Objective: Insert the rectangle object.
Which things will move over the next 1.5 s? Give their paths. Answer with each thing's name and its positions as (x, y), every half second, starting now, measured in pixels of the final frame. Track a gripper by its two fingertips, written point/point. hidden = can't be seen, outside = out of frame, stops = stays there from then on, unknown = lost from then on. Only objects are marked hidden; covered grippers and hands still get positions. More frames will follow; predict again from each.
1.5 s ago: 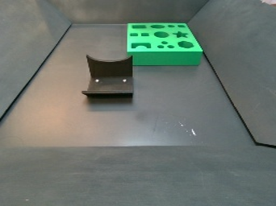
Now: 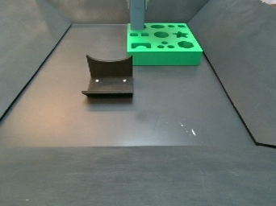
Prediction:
blue rectangular block: (137, 11) (139, 10) (140, 14) (140, 26)
robot gripper: (129, 9)/(146, 9) (131, 8)/(148, 8) (131, 11)/(148, 11) (132, 21)/(148, 21)

